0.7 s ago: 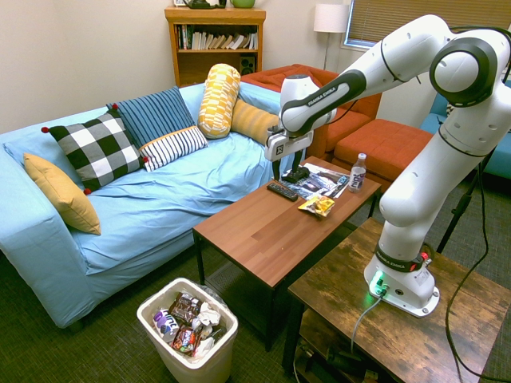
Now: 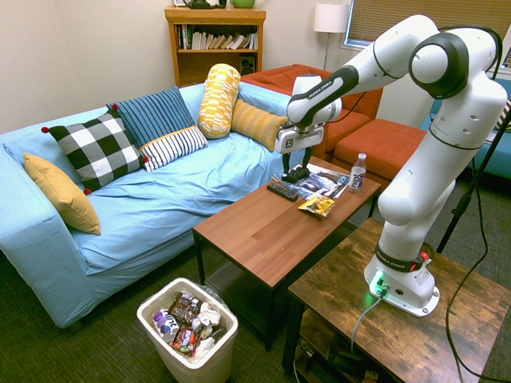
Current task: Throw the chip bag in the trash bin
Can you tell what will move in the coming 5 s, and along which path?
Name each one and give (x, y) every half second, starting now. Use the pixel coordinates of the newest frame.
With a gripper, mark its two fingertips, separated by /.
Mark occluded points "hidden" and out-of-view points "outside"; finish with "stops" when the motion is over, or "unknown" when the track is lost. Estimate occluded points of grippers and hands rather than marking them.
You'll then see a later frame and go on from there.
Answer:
yellow chip bag: (317, 206) (317, 206) (317, 206) (315, 207) (312, 206) (312, 206) (312, 201) (306, 188) (283, 176) (249, 176) (197, 208)
robot gripper: (286, 173)/(303, 167) (305, 183)/(323, 178) (316, 194)/(334, 190) (313, 203)/(330, 201) (310, 206)/(325, 204) (310, 205)/(321, 204) (311, 202)/(319, 200) (307, 191)/(311, 190) (284, 180)/(287, 179) (251, 179)/(254, 177) (199, 211)/(202, 208)

